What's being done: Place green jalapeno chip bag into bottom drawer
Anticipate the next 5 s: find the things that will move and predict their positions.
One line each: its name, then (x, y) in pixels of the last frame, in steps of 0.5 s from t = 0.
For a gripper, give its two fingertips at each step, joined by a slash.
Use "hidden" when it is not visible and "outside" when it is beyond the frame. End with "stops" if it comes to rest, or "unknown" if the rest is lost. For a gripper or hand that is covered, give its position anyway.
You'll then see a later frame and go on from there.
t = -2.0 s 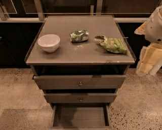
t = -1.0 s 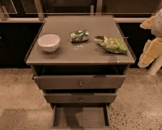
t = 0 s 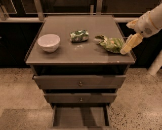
green jalapeno chip bag: (112, 45) (112, 45) (112, 45) (112, 45) (111, 46) (111, 46) (111, 46) (112, 47) (121, 56) (131, 70) (131, 79)
robot gripper: (122, 53)/(127, 25) (116, 54)/(121, 30) (112, 56)/(117, 35) (111, 56)/(115, 37) (111, 53)/(113, 39) (111, 50)/(112, 40) (111, 48)/(113, 41) (112, 49)/(114, 42) (121, 58)/(124, 51) (132, 72)/(134, 65) (132, 81)/(135, 74)

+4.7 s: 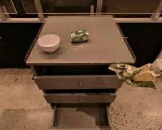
green jalapeno chip bag: (132, 76) (131, 80) (133, 88) (135, 96) (134, 103) (133, 110) (128, 115) (121, 120) (116, 122) (113, 120) (107, 117)
robot gripper: (133, 78)/(136, 71) (132, 82)/(134, 76) (133, 90)/(135, 85) (135, 98)/(136, 94) (134, 104)/(135, 101) (133, 111)/(134, 109) (128, 116)/(129, 114) (121, 121)/(122, 119) (117, 122)/(118, 120) (113, 121)/(114, 119) (107, 117)/(108, 116)

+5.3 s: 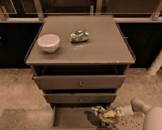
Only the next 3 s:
green jalapeno chip bag: (103, 115) (103, 115) (101, 115) (99, 114) (97, 116) stops
robot gripper: (104, 115)/(105, 114) (103, 115)/(104, 114) (102, 115)/(103, 114) (99, 115)/(100, 113) (97, 116)/(98, 114) stops

